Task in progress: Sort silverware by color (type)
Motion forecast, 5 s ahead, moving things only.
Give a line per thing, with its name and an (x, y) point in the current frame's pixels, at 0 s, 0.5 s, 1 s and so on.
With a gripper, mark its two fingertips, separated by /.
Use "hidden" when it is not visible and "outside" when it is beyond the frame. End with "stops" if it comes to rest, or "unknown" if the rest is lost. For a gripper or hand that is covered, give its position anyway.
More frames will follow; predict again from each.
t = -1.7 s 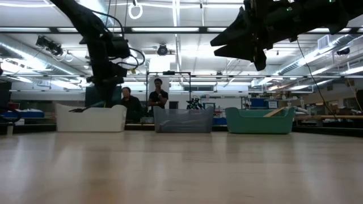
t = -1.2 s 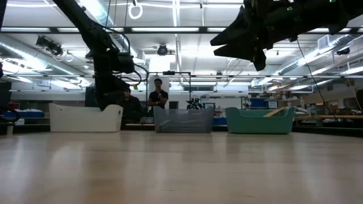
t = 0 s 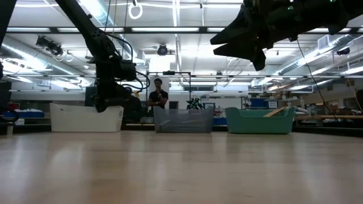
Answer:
robot's left gripper: (105, 124)/(109, 126) (103, 124)/(108, 127) (103, 114)/(108, 116) (102, 105)/(106, 106) (110, 78)/(114, 78) (118, 43)/(122, 40) (130, 4)/outside outside outside outside (148, 3)/outside
robot's right gripper: (211, 43)/(213, 52) (210, 42)/(213, 52) (211, 42)/(213, 52) (211, 43)/(213, 53) (212, 41)/(214, 51) (211, 41)/(214, 51) (211, 41)/(214, 51) (209, 42)/(211, 52) (219, 6)/(218, 19) (238, 15)/(240, 24) (268, 28)/(273, 38)

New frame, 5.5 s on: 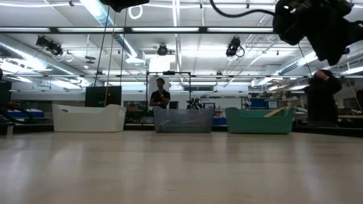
red-handled fork: hidden hidden hidden hidden hidden hidden hidden hidden hidden (331, 118) (305, 87)
robot's left gripper: outside (149, 0)/outside (149, 0)/outside (149, 1)/outside (149, 1)/outside (149, 2)/outside (149, 2)/outside (149, 2)/outside (148, 7)/(145, 2) (144, 14)/(138, 12) (146, 16)/(137, 15)
robot's right gripper: (323, 60)/(333, 64) outside outside outside outside outside outside outside outside (358, 123)/(359, 123) (299, 98)/(299, 98)

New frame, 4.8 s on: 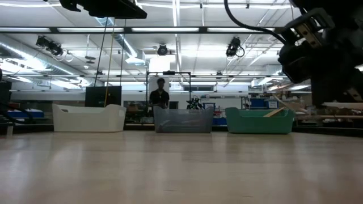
red-handled fork: (320, 107) (282, 57) (247, 30) (223, 28) (194, 20) (178, 8) (177, 5) stops
robot's left gripper: (146, 16)/(137, 14) (147, 13)/(136, 15) (171, 1)/(162, 14) outside/(181, 8) outside outside/(180, 1) outside/(179, 6) outside/(180, 3) outside stops
robot's right gripper: (317, 107)/(318, 108) (261, 64)/(261, 65) (227, 35)/(227, 36) (219, 39)/(219, 40) (194, 41)/(195, 42) outside outside outside outside outside outside

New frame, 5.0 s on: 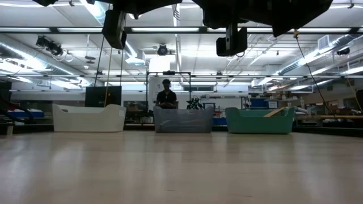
red-handled fork: (177, 5) (176, 9) (179, 11) (191, 23) (192, 40) (188, 50) (189, 46) (189, 43) stops
robot's left gripper: outside (180, 5)/(179, 6) (179, 13)/(178, 15) (182, 35)/(181, 36) (183, 51)/(183, 52) (180, 61)/(180, 62) (182, 57)/(182, 58) (184, 51)/(184, 51) stops
robot's right gripper: outside outside/(186, 7) (198, 9)/(200, 19) (214, 18)/(216, 27) (215, 19)/(217, 26) (205, 15)/(208, 20) (205, 20)/(209, 24) (204, 20)/(208, 24) (201, 19)/(202, 20) (194, 12)/(198, 17) (194, 14)/(198, 19)

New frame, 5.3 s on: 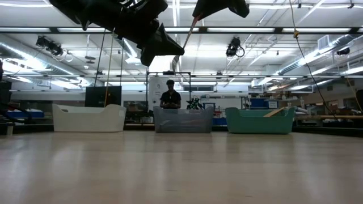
red-handled fork: (187, 41) (185, 42) (181, 39) (179, 37) (180, 37) (181, 37) (179, 47) (176, 60) (176, 60) (177, 67) (179, 80)
robot's left gripper: (183, 51)/(184, 51) (185, 46)/(186, 48) (184, 40)/(187, 44) (185, 38)/(186, 40) (186, 40)/(186, 41) (185, 41)/(186, 41) (181, 54)/(181, 54) (179, 67)/(179, 68) (180, 65)/(180, 65) (183, 72)/(183, 72) (187, 84)/(188, 84)
robot's right gripper: (195, 16)/(197, 19) (197, 18)/(197, 18) (197, 18)/(197, 19) (195, 16)/(195, 17) (194, 15)/(195, 17) (191, 9)/(197, 16) (216, 21)/(222, 27) (239, 49)/(243, 50) (237, 55)/(241, 56) (229, 59)/(233, 60) (228, 65)/(233, 67)

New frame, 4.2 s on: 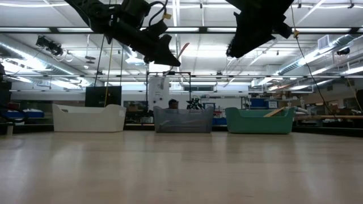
red-handled fork: (176, 60) (178, 72) (179, 85) (180, 96) (179, 99) (182, 108) (184, 118) (185, 122) stops
robot's left gripper: (180, 65)/(180, 64) (183, 79)/(183, 79) (187, 93)/(188, 93) (179, 102)/(180, 102) (181, 103)/(181, 103) (181, 116)/(181, 116) (180, 117)/(181, 117) (178, 108)/(181, 108) (177, 85)/(179, 84) (173, 50)/(174, 48) (164, 7)/(165, 3)
robot's right gripper: (232, 56)/(236, 57) (228, 60)/(232, 62) (230, 69)/(234, 71) (230, 71)/(234, 73) (228, 69)/(232, 71) (226, 68)/(230, 70) (224, 67)/(229, 69) (224, 67)/(229, 69) (224, 67)/(228, 69) (223, 64)/(226, 66) (228, 25)/(230, 28)

